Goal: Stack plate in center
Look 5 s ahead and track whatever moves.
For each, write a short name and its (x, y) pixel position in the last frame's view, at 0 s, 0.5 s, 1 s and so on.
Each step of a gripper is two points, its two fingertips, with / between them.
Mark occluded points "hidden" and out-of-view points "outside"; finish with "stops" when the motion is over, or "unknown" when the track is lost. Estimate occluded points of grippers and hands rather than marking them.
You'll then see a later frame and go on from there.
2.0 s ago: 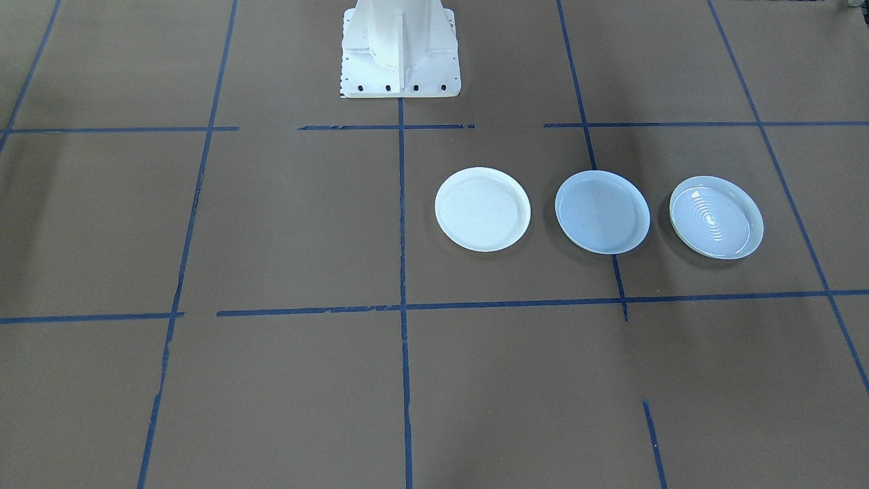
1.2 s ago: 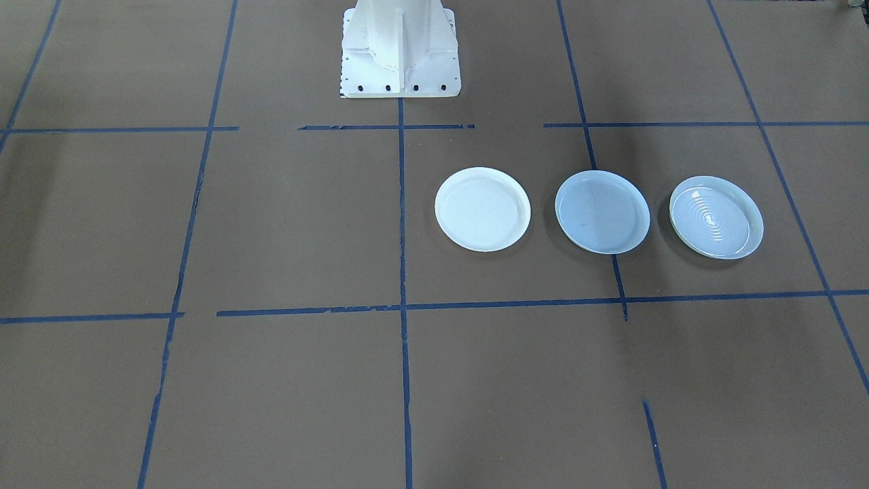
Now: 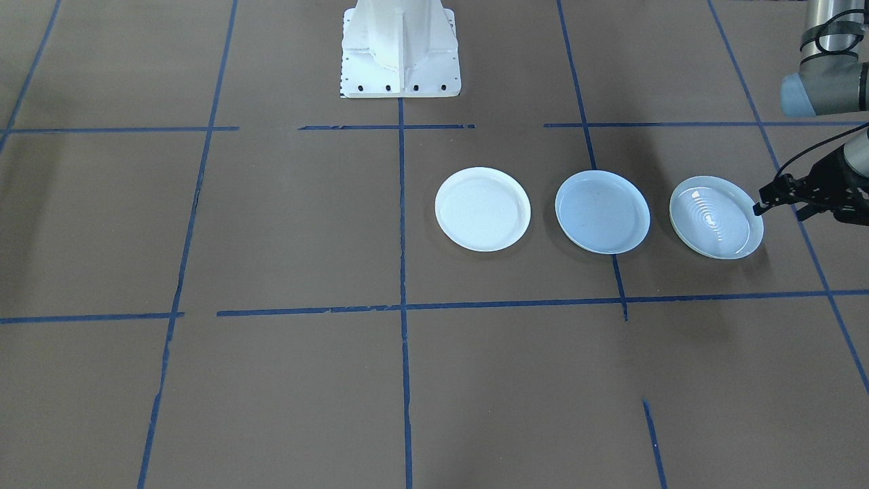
light blue plate: (716, 217) (716, 217) (716, 217) (717, 215) (720, 207) (704, 202) (662, 201) (629, 204) (603, 209) stops
black robot gripper: (756, 209)/(796, 216) (753, 210)/(780, 215) (749, 211)/(764, 215) (749, 210)/(756, 212) (758, 202)/(765, 205) (745, 196)/(752, 199) (702, 190)/(708, 193) (669, 187)/(677, 189) (644, 185)/(655, 188) (590, 171)/(613, 173) (536, 158)/(571, 159)

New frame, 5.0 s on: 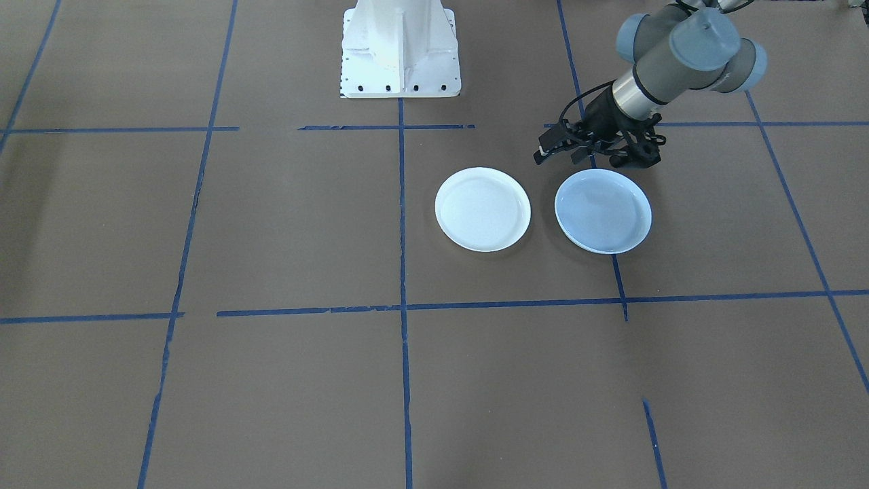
white plate: (482, 209) (482, 209) (482, 208) (480, 194) (496, 182) (573, 178) (604, 198) (606, 206) stops
black robot gripper: (536, 158)/(572, 159) (517, 173)/(548, 173) (501, 185)/(527, 184) (511, 175)/(526, 176) (537, 168)/(544, 170) (618, 170)/(625, 172) (646, 189)/(653, 190) (666, 195)/(685, 198) (684, 198)/(720, 203) (759, 197)/(802, 207) outside

